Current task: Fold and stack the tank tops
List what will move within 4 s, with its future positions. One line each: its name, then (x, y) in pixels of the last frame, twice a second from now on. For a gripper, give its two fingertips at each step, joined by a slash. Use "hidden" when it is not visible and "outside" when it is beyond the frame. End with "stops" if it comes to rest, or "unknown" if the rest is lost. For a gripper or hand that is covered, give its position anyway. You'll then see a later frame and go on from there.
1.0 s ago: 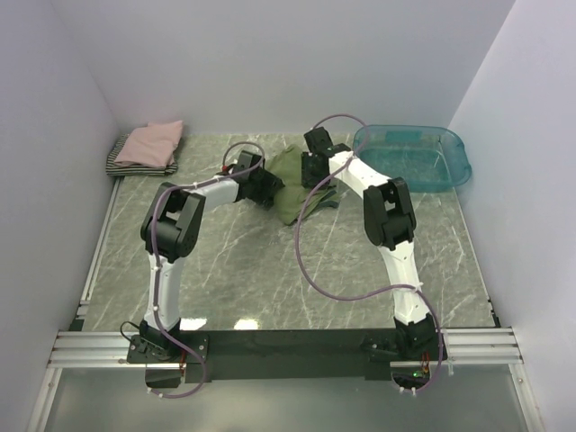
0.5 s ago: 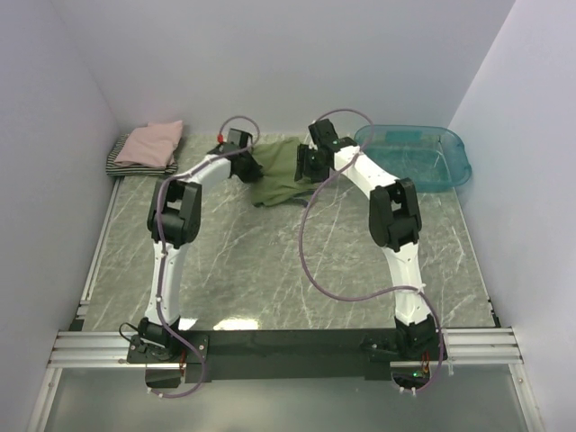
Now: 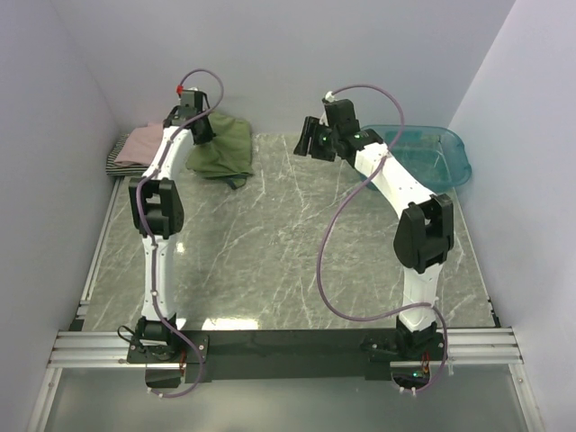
olive green tank top: (221, 149) (195, 144) (175, 133) (164, 118) (153, 120) (150, 140) stops
robot's left gripper: (208, 140)/(209, 140) (182, 137)/(182, 137) (167, 116)/(167, 116) (149, 102)/(149, 102) (134, 108)/(140, 105) (105, 132)/(120, 118) (137, 115)/(151, 100) (236, 185)/(254, 177) (256, 216)/(276, 214)
robot's right gripper: (294, 152)/(309, 155) (290, 153)/(306, 155) (289, 154)/(304, 156) (285, 153)/(300, 155) (282, 152)/(297, 154) (280, 154)/(296, 156) (286, 164)/(302, 166) (313, 183)/(334, 186) (346, 210)/(370, 215)

